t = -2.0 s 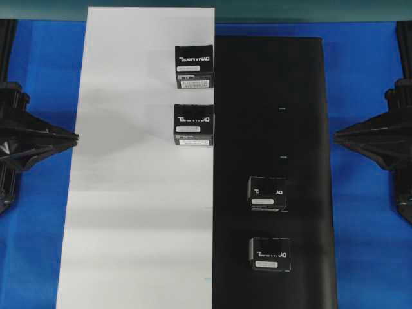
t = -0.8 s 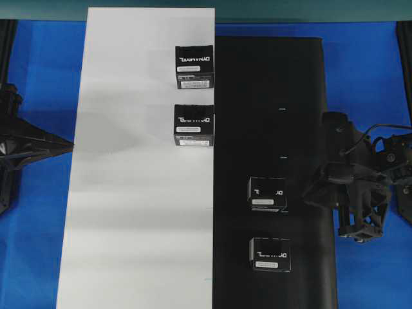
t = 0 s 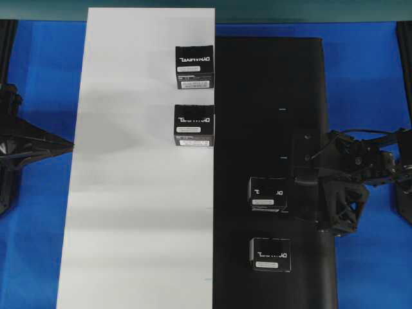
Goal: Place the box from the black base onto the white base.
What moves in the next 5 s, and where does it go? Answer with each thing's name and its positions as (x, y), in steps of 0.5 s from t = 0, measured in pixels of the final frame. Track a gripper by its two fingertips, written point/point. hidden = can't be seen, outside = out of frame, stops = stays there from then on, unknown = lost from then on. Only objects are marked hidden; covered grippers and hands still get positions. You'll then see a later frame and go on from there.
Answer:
black Dynamixel box: (267, 194) (267, 194) (267, 192) (268, 191) (268, 190) (269, 185) (232, 188) (202, 191) (193, 189) stops
robot's left gripper: (71, 142)/(71, 142) (72, 142)/(72, 142) (71, 142)/(71, 142) (72, 142)/(72, 142) (72, 142)/(71, 142) (67, 140)/(67, 141) (64, 142)/(64, 142) (61, 146)/(61, 147) (60, 148)/(60, 148) (58, 147)/(58, 148) (56, 147)/(56, 147)
robot's right gripper: (297, 222)/(297, 177) (277, 218)/(277, 174) (266, 217)/(267, 173) (267, 215)/(267, 171) (267, 210)/(267, 182) (272, 205)/(270, 176) (240, 212)/(237, 178) (197, 218)/(196, 186) (193, 208)/(193, 177) (194, 209)/(195, 178) (189, 219)/(190, 166)

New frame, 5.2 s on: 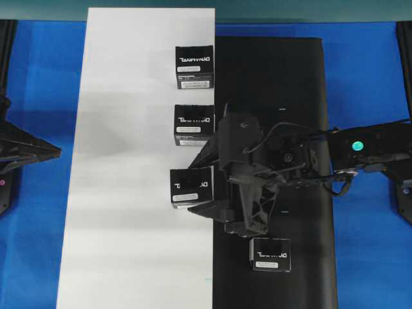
robot's left gripper: (57, 148)/(57, 148) (47, 151)/(47, 151) (47, 151)/(47, 151) (47, 151)/(47, 152) (48, 152)/(48, 153) (48, 152)/(48, 153) (48, 152)/(48, 153) (48, 152)/(48, 152) (45, 151)/(45, 151) (45, 151)/(45, 151) (36, 148)/(36, 148)
robot's right gripper: (191, 217)/(191, 163) (233, 195)/(230, 136) (286, 189)/(280, 130) (313, 188)/(307, 131) (329, 188)/(322, 131) (330, 188)/(323, 131) (331, 188)/(324, 131) (331, 190)/(324, 133) (330, 191)/(323, 135) (330, 192)/(322, 136) (330, 196)/(322, 140)

